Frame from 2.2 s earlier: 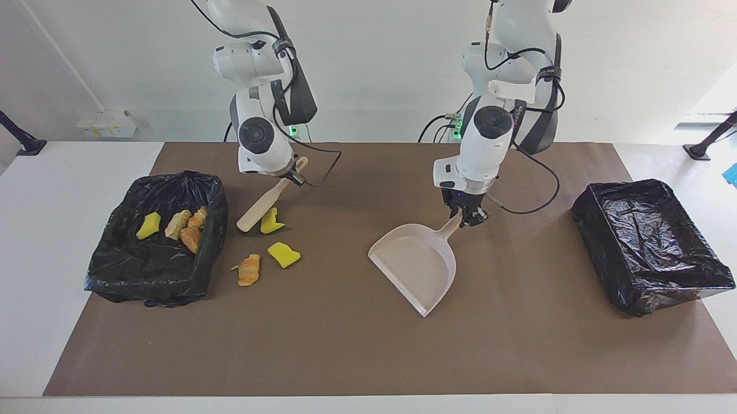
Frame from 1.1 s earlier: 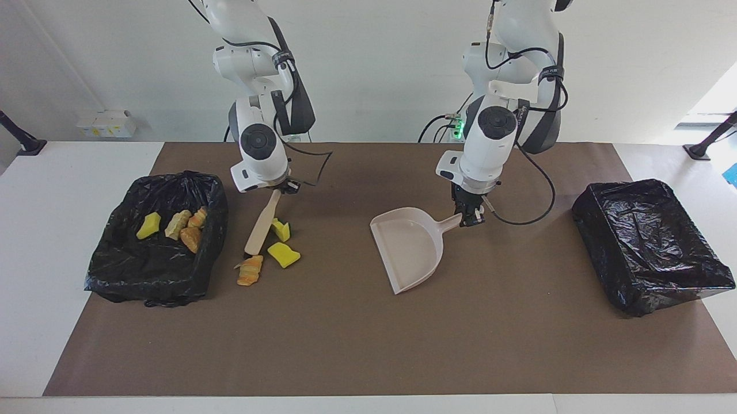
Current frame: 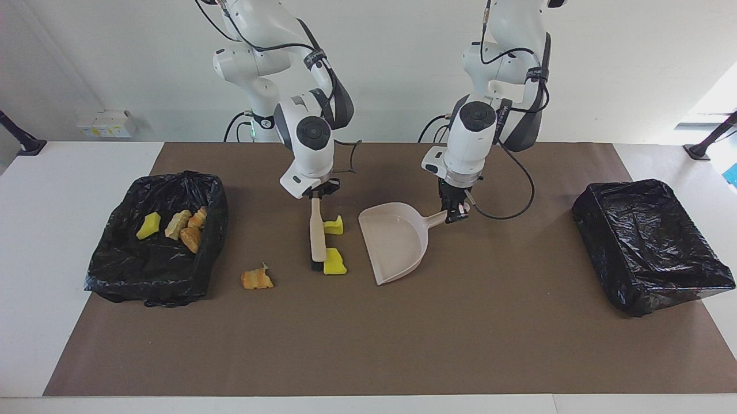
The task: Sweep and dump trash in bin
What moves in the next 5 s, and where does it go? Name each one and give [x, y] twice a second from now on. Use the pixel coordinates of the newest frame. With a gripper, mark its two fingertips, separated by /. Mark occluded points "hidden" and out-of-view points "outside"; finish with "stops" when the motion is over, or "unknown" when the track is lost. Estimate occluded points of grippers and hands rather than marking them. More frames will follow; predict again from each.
beige hand brush: [317, 230] [347, 228] [361, 232] [367, 240] [364, 252] [357, 259] [357, 263] [360, 268] [363, 273] [340, 268] [295, 259]
beige dustpan: [397, 240] [388, 241] [390, 245] [393, 249] [398, 250] [400, 252] [400, 252] [407, 254] [415, 256] [426, 258] [433, 258]
notched yellow sponge piece: [333, 225] [367, 220] [376, 223] [382, 228] [383, 236] [381, 244] [380, 244] [387, 245] [397, 247] [413, 248] [421, 249]
yellow sponge chunk: [334, 262] [365, 266] [379, 267] [388, 269] [389, 265] [391, 267] [392, 268] [399, 270] [408, 272] [426, 274] [440, 274]
robot's left gripper: [444, 214]/[449, 222] [435, 217]/[439, 226] [437, 224]/[440, 233] [441, 226]/[445, 235] [446, 229]/[450, 238] [447, 229]/[452, 238] [448, 228]/[453, 237] [455, 231]/[460, 241] [463, 236]/[467, 246] [482, 240]/[487, 250] [485, 235]/[491, 245]
robot's right gripper: [312, 197]/[320, 197] [340, 198]/[348, 197] [353, 198]/[361, 197] [360, 207]/[368, 206] [355, 221]/[364, 220] [349, 225]/[357, 224] [346, 228]/[355, 227] [353, 232]/[361, 230] [354, 239]/[363, 237] [345, 237]/[353, 236] [289, 218]/[298, 218]

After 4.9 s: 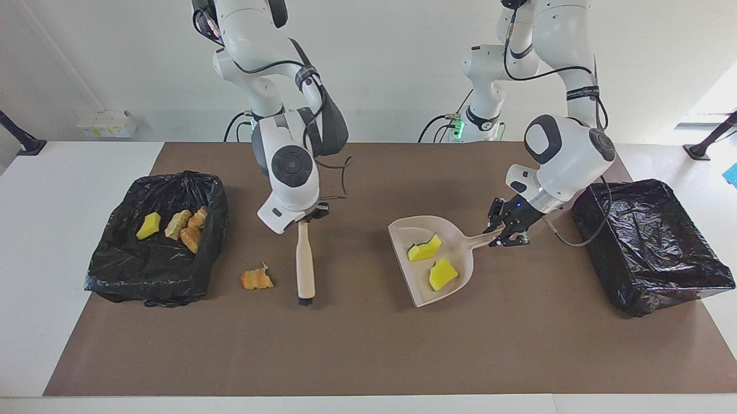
beige hand brush: [304, 259] [230, 260] [244, 272] [304, 266] [349, 260] [368, 255] [369, 252] [358, 240] [356, 206] [373, 175] [380, 176]
beige dustpan: [435, 258] [414, 262] [412, 261] [405, 256] [396, 253] [397, 255] [406, 257] [424, 257] [454, 249] [491, 238] [562, 218]
notched yellow sponge piece: [424, 248] [403, 253] [403, 252] [395, 247] [386, 244] [388, 245] [396, 247] [412, 246] [442, 239] [478, 229] [549, 209]
yellow sponge chunk: [442, 274] [422, 275] [421, 274] [412, 269] [405, 266] [409, 268] [418, 270] [437, 270] [466, 265] [503, 256] [574, 236]
orange-brown bread piece: [257, 278] [257, 278] [262, 278] [322, 278] [367, 276] [386, 275] [396, 277] [413, 278] [442, 274] [478, 263] [549, 243]
robot's left gripper: [486, 236]/[492, 246] [464, 231]/[469, 240] [461, 229]/[466, 238] [455, 227]/[460, 236] [441, 222]/[445, 231] [447, 231]/[452, 239] [455, 234]/[459, 243] [470, 234]/[475, 243] [511, 227]/[516, 237] [544, 222]/[549, 232] [620, 203]/[626, 213]
robot's right gripper: [300, 220]/[309, 220] [231, 216]/[241, 217] [241, 232]/[250, 232] [299, 230]/[307, 229] [340, 226]/[348, 225] [359, 222]/[367, 220] [358, 218]/[367, 216] [341, 211]/[349, 210] [349, 165]/[358, 164] [366, 139]/[374, 139] [380, 152]/[387, 152]

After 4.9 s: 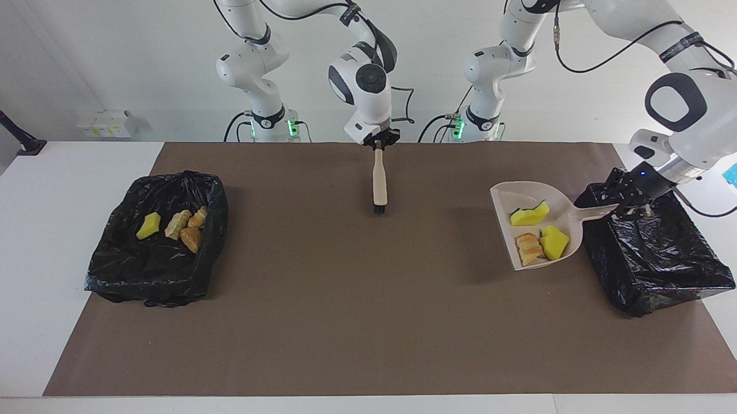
beige dustpan: [542, 223] [617, 205] [661, 209] [681, 220] [711, 209] [726, 198] [680, 209] [608, 223] [558, 243] [511, 271] [465, 295]
notched yellow sponge piece: [530, 214] [602, 196] [638, 202] [642, 220] [630, 214] [631, 215] hidden [631, 215] stops
yellow sponge chunk: [554, 241] [630, 222] [670, 226] [677, 243] [688, 242] stops
orange-brown bread piece: [529, 248] [606, 229] [645, 236] [656, 256] [660, 261] stops
robot's left gripper: [601, 208]/[607, 219] [671, 187]/[678, 197] outside outside outside outside outside [668, 181]/[678, 191] [605, 195]/[616, 204] [543, 213]/[555, 219] [477, 239]/[489, 242]
robot's right gripper: [376, 149]/[383, 149] [379, 153]/[387, 153] [370, 152]/[397, 153] [331, 163]/[363, 162] [236, 172]/[274, 169] [195, 165]/[236, 165] [159, 161]/[200, 161] [165, 161]/[206, 161] stops

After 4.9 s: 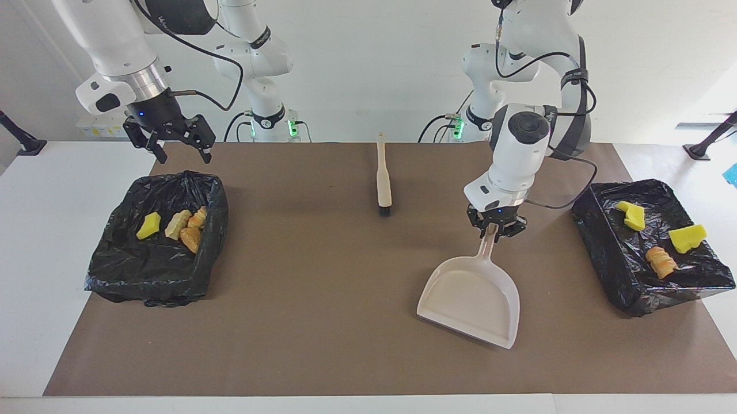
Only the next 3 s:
beige dustpan: [471, 294] [423, 302] [391, 300] stops
robot's left gripper: [483, 237]/[495, 240] [423, 245]/[435, 247] [386, 248]/[400, 249] [408, 241]/[443, 241] [482, 237]/[520, 237] [544, 192]/[584, 194] [553, 159]/[594, 163]

